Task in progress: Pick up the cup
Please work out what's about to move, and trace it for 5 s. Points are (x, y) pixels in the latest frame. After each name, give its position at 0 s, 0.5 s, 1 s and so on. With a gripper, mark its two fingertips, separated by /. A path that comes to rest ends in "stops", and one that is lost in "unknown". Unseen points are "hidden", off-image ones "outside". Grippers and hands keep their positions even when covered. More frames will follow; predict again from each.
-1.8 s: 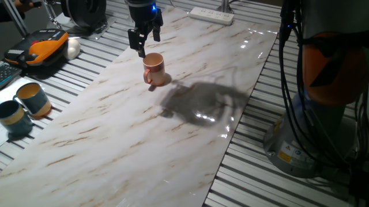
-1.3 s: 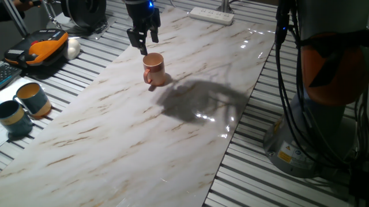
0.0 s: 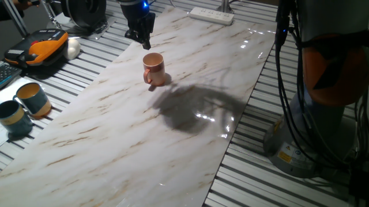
gripper: (147, 47)/(147, 47) (146, 47)/(146, 47) (146, 47)/(146, 47) (145, 47)/(145, 47) (142, 46)/(142, 46) (140, 46)/(140, 46) (138, 48)/(138, 48) (140, 51)/(140, 51) (142, 52)/(142, 52) (141, 55)/(143, 54) (140, 58)/(143, 58)

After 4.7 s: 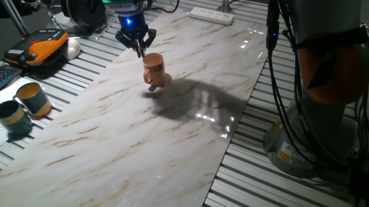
gripper: (140, 55)/(143, 55) (140, 59)/(143, 59) (137, 60)/(145, 60) (136, 60)/(147, 61) (136, 60)/(149, 60) (137, 60)/(150, 60) (137, 61)/(150, 61) (141, 61)/(146, 62) (143, 62)/(143, 62) stops

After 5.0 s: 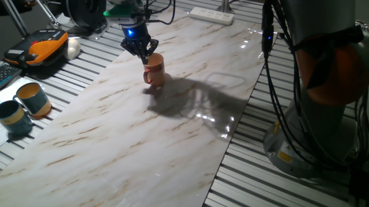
gripper: (146, 62)/(146, 62) (145, 63)/(145, 63) (143, 63)/(146, 64) (139, 63)/(149, 65) (135, 63)/(151, 65) (136, 66)/(153, 67) (137, 67)/(154, 70) (137, 70)/(154, 72) (140, 72)/(151, 74) stops

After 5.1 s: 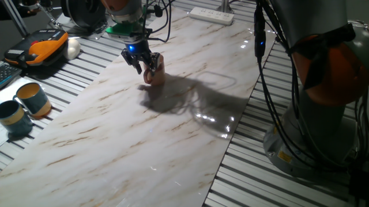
pink mug: (154, 70) (154, 70) (154, 70) (154, 70) (153, 70) (154, 69) (154, 68) (152, 62) (150, 60) (146, 61) (144, 62)
gripper: (141, 72)/(152, 74) (141, 72)/(153, 74) (143, 73)/(151, 74) (144, 73)/(151, 74) (146, 73)/(150, 74) (148, 73)/(151, 73) (147, 70)/(151, 71) (147, 66)/(152, 66) (145, 65)/(149, 65) stops

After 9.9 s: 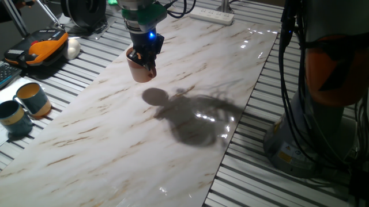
pink mug: (141, 64) (141, 64) (141, 64) (140, 65) (140, 65) (139, 65) (139, 65) (139, 65) (139, 65) (155, 75) (174, 89)

